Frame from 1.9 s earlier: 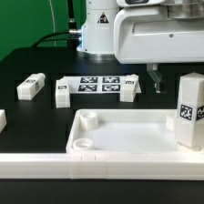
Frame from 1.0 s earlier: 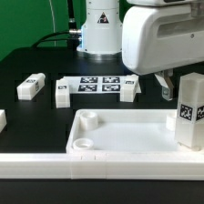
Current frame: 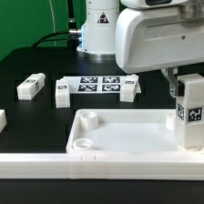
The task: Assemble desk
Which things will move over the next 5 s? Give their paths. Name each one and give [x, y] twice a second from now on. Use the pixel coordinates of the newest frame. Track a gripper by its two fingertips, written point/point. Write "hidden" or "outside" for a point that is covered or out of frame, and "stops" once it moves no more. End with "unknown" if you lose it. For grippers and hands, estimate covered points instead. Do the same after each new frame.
gripper: [181, 94]/[202, 91] [179, 93]/[200, 95] [180, 92]/[197, 97] [170, 91]/outside [168, 95]/outside [169, 98]/outside [177, 96]/[201, 90] [179, 95]/[199, 92] [179, 93]/[200, 95] [181, 92]/[198, 97] [173, 90]/outside

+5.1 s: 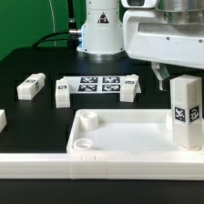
white table leg: [187, 113] [187, 113] [187, 113] [187, 112] [187, 113] [189, 114] [191, 115] stops
gripper: [171, 90]/outside [169, 94]/outside [169, 98]/outside [176, 97]/[202, 91] [179, 97]/[199, 94] [175, 98]/[197, 99] [181, 96]/[196, 102] [179, 94]/[199, 103] [174, 94]/outside [173, 99]/outside [171, 101]/outside

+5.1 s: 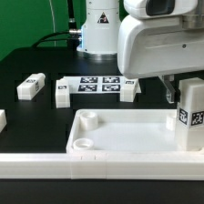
white table leg: [191, 115] [190, 115] [189, 115] [188, 115] [188, 114] [189, 114] [189, 114] [189, 114] [189, 115] [187, 114] [177, 114]
white square tabletop: [136, 135] [136, 135] [136, 134] [135, 134] [135, 134] [135, 134] [135, 134] [135, 134] [135, 134] [133, 132] [128, 130]
gripper: [176, 100]/outside [182, 99]/[202, 97] [178, 98]/[199, 99] [181, 96]/[198, 101] [178, 95]/[202, 102] [168, 97]/outside [170, 97]/outside [173, 100]/outside [182, 98]/[200, 95] [180, 97]/[201, 97] [167, 94]/[188, 98]

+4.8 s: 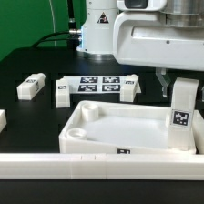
white table leg: [183, 114] [174, 112] [184, 107] stops
white square tabletop: [131, 130] [126, 129] [129, 131] stops
gripper: [174, 96]/[196, 98] [159, 94]/[190, 101] [158, 79]/[202, 86] [132, 54]/[173, 57] [134, 55]/[175, 59] [121, 65]/[158, 65] [120, 68]/[156, 67] [110, 81]/[141, 82] [104, 82]/[133, 84] [106, 84]/[134, 86] [107, 84]/[135, 85]

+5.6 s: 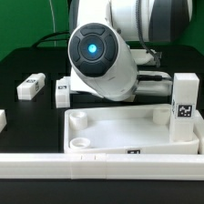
white table leg: [129, 88] [129, 88] [126, 87] [119, 78] [114, 73] [109, 74] [103, 75] [95, 75] [87, 75] [79, 79] [73, 89]
gripper: [113, 91]/[141, 92] [119, 92]/[137, 93] [120, 93]/[132, 93] [111, 77]/[124, 77] [108, 78]/[121, 77] [101, 77]/[115, 76] [90, 58]/[107, 55] [83, 57]/[101, 55] [74, 51]/[93, 49] [66, 58]/[86, 58] [61, 67]/[81, 67]

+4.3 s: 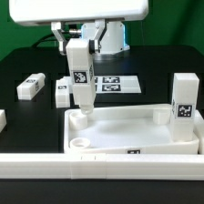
white table leg: [184, 107] [184, 107] [184, 107] [184, 107] [184, 107] [183, 107] [183, 108] [182, 110] stops
white table leg: [82, 75] [75, 85] [73, 93] [77, 99] [79, 103] [77, 104] [75, 105] [74, 107] stops
gripper: [70, 54]/[89, 54] [61, 67]/[82, 66] [59, 69]/[80, 69] [67, 75]/[88, 75] [69, 78]/[90, 79] [68, 80]/[89, 80] [65, 83]/[85, 84] [63, 84]/[83, 85] [53, 84]/[94, 86] [46, 76]/[92, 77] [50, 76]/[95, 76]

